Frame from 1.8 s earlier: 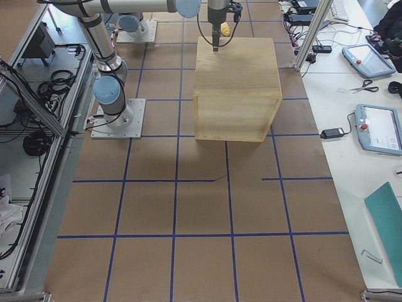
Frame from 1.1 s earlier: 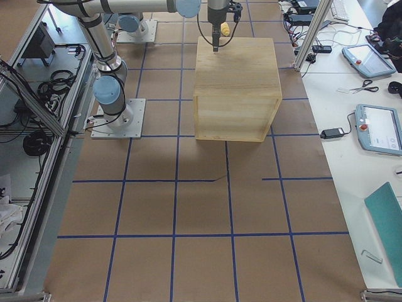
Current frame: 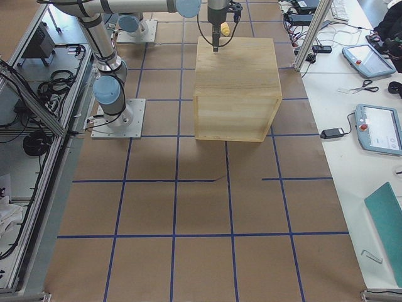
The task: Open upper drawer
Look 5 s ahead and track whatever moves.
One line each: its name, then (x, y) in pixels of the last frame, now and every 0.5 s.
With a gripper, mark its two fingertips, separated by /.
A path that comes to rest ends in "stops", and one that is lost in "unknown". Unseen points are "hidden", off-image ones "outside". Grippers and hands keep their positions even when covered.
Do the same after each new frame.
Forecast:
right gripper: outside outside (236, 14)/(239, 13) (235, 21)/(238, 20) (233, 32)/(237, 32) (232, 36)/(237, 35) (231, 39)/(236, 38) stops

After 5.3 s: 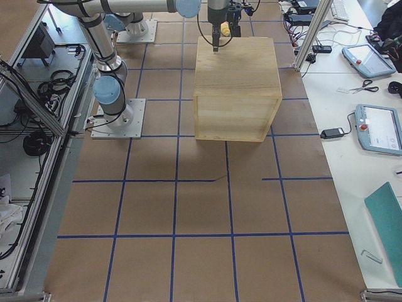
wooden drawer: (236, 48) (236, 46) (235, 44) (235, 41) (235, 38) (235, 36) (235, 34) (234, 33) stops
right gripper: (233, 40)/(239, 40) (232, 38)/(238, 37) (234, 35)/(239, 35) (235, 33)/(241, 32) (237, 30)/(242, 30) (238, 27)/(244, 26) (239, 25)/(244, 24) (240, 23)/(245, 23) (240, 20)/(245, 19) (239, 17)/(245, 16) outside

